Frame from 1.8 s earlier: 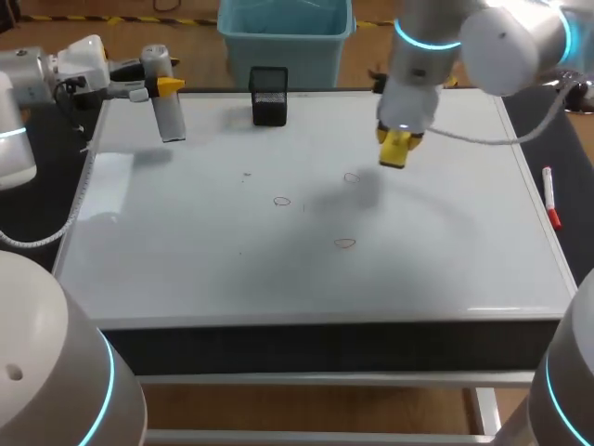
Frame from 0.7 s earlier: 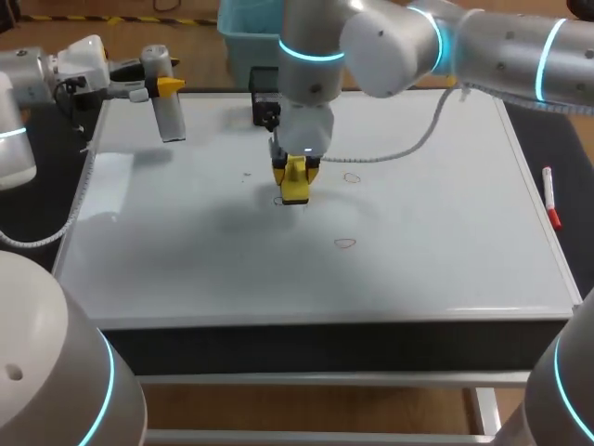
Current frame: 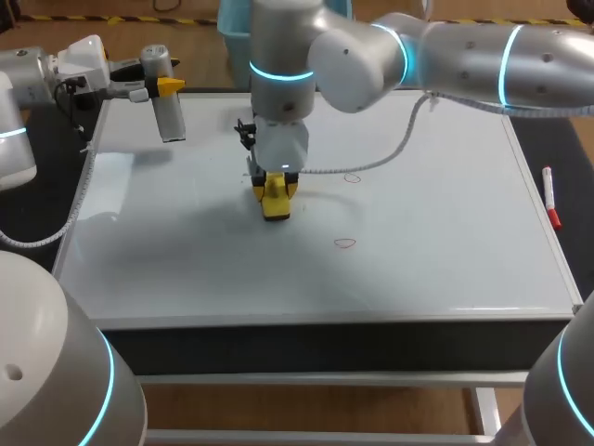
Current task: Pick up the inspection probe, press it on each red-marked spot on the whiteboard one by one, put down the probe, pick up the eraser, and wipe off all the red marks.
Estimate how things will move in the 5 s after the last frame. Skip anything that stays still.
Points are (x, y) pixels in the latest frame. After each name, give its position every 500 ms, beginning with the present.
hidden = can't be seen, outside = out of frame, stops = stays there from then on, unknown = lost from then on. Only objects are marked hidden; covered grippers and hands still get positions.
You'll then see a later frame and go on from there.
yellow whiteboard eraser: (276, 197) (278, 199) (292, 195) (314, 186) (363, 166) (421, 146) (462, 137) (478, 135) (491, 134) stops
silver inspection probe: (164, 95) (164, 95) (164, 95) (164, 95) (164, 95) (164, 95) (164, 95) (164, 95) (164, 95) (169, 96) (197, 101)
robot's left gripper: (173, 71) (173, 71) (173, 71) (173, 71) (173, 71) (173, 71) (173, 71) (173, 71) (173, 71) (175, 73) (203, 81)
robot's right gripper: (276, 195) (274, 198) (290, 196) (315, 189) (359, 160) (424, 144) (470, 135) (486, 135) (491, 135) stops

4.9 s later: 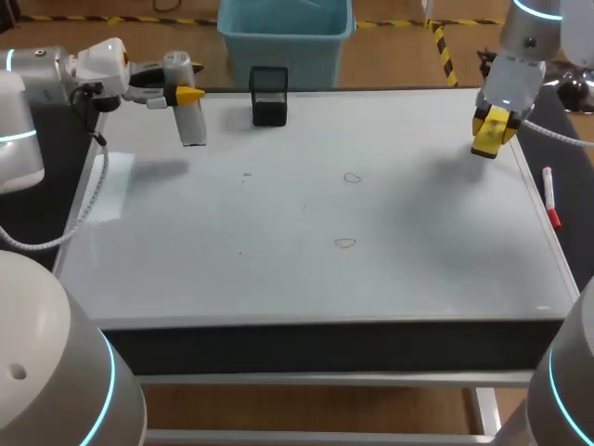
silver inspection probe: (186, 99) (242, 109) (287, 118) (315, 127) (343, 137) (345, 140) (346, 140) (347, 140) (340, 132) (287, 111) (226, 107)
robot's left gripper: (196, 78) (254, 91) (307, 102) (342, 114) (359, 118) (361, 123) (363, 123) (363, 123) (354, 115) (299, 92) (234, 86)

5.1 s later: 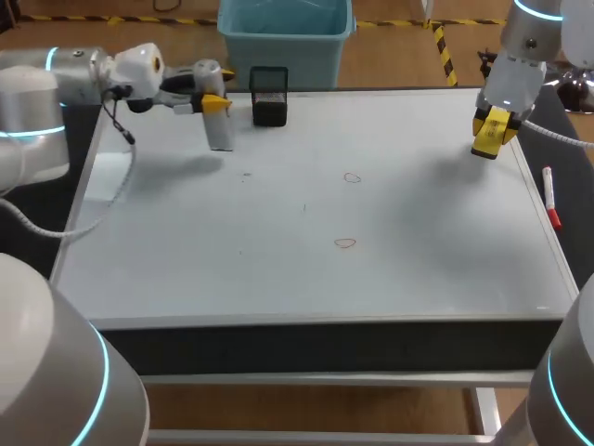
yellow whiteboard eraser: (491, 135) (470, 137) (450, 139) (423, 145) (374, 160) (352, 167) (355, 170) (357, 173) (375, 168) (404, 158) (440, 143)
silver inspection probe: (214, 106) (203, 108) (193, 109) (184, 111) stops
robot's left gripper: (224, 86) (195, 89) stops
robot's right gripper: (492, 135) (492, 135) (480, 134) (423, 143) (370, 159) (350, 169) (349, 173) (354, 175) (376, 171) (400, 162) (443, 141)

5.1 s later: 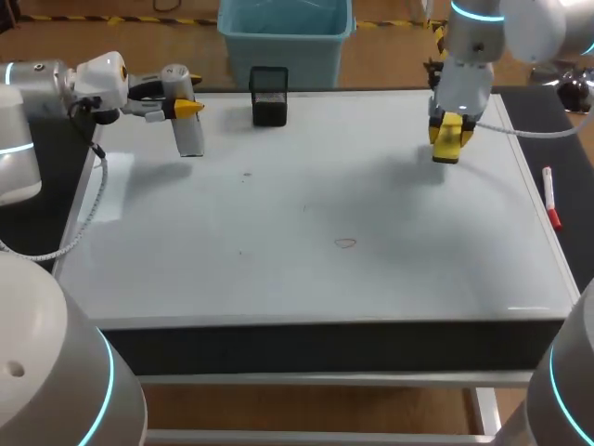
yellow whiteboard eraser: (448, 140) (459, 138) stops
silver inspection probe: (184, 111) (184, 111) (184, 111) (238, 143) (286, 171) (309, 184) (333, 197) (343, 202) (344, 201) (343, 195) (290, 152)
robot's left gripper: (194, 90) (194, 90) (194, 90) (242, 121) (305, 160) (347, 181) (357, 188) (360, 190) (361, 190) (359, 181) (302, 134)
robot's right gripper: (448, 140) (461, 139) stops

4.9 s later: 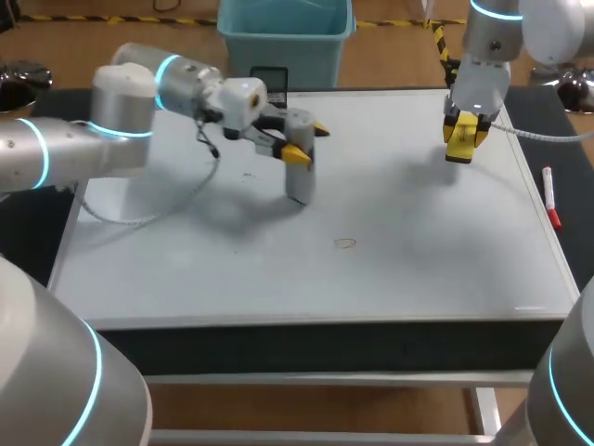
yellow whiteboard eraser: (462, 139) (462, 139) (462, 139) (462, 139) (455, 144) (418, 171) (373, 207) (347, 227) (334, 235) (333, 239) (344, 240)
silver inspection probe: (300, 157) (252, 133) (223, 124) (207, 123) stops
robot's left gripper: (315, 142) (261, 112) (228, 104) (217, 104) stops
robot's right gripper: (463, 140) (463, 140) (463, 140) (463, 140) (460, 141) (421, 172) (372, 206) (348, 225) (333, 235) (333, 238) (344, 239)

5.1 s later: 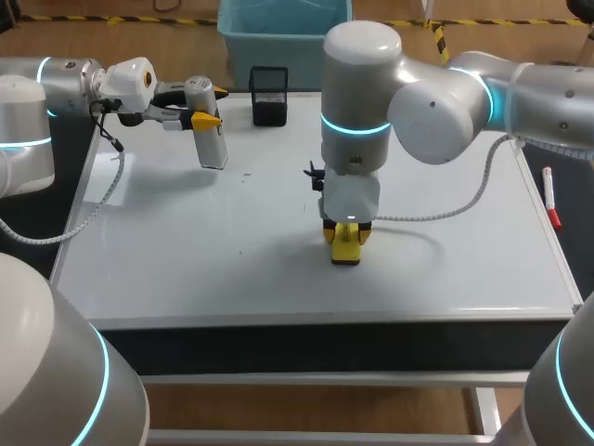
yellow whiteboard eraser: (346, 241) (367, 238) (385, 224) (400, 205) (403, 193) (398, 166) (393, 138) (388, 125) (383, 116) (380, 112) (379, 112)
robot's right gripper: (348, 239) (369, 237) (383, 227) (405, 203) (407, 203) (401, 167) (394, 136) (387, 113) (382, 111) stops

